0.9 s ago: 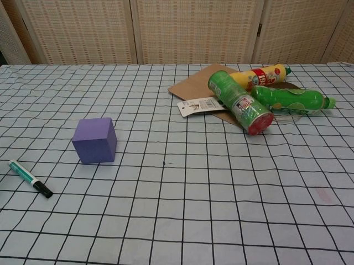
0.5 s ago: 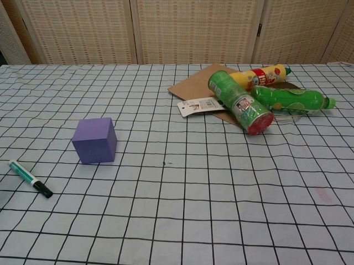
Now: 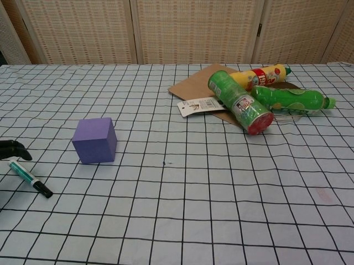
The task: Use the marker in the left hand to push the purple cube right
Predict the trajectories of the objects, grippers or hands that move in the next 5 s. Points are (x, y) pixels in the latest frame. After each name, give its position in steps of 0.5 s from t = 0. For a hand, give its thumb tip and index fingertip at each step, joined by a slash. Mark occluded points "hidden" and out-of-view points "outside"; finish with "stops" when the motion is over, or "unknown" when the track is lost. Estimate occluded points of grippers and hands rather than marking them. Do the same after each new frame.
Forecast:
green marker with black cap: (30, 179) (30, 179) (29, 180) (24, 176) (7, 152) (0, 139) (31, 136) (55, 130) (69, 134) (92, 132) (111, 137)
purple cube: (95, 140) (95, 140) (95, 140) (95, 140) (95, 140) (95, 140) (95, 140) (100, 140) (113, 142) (135, 144) (155, 150)
left robot hand: (0, 179)/(30, 160) (20, 184)/(46, 168) (22, 184)/(36, 177) (21, 182)/(32, 176) outside outside (25, 140)/(32, 133) (50, 134)/(55, 126) (64, 137)/(70, 130) (86, 136)/(92, 129) (105, 141)/(111, 134)

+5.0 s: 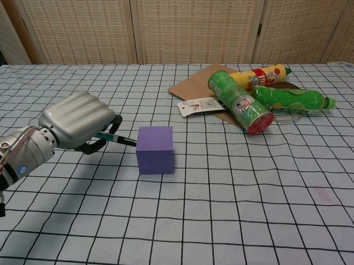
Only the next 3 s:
green marker with black cap: (111, 137) (135, 138) (158, 141) (181, 150) (194, 148) (132, 142) (50, 147)
purple cube: (155, 150) (180, 153) (205, 157) (228, 161) (241, 161) stops
left robot hand: (105, 141)/(111, 134) (128, 141)/(135, 135) (151, 144)/(158, 137) (173, 153)/(181, 146) (186, 152)/(195, 144) (125, 145)/(133, 138) (44, 151)/(52, 142)

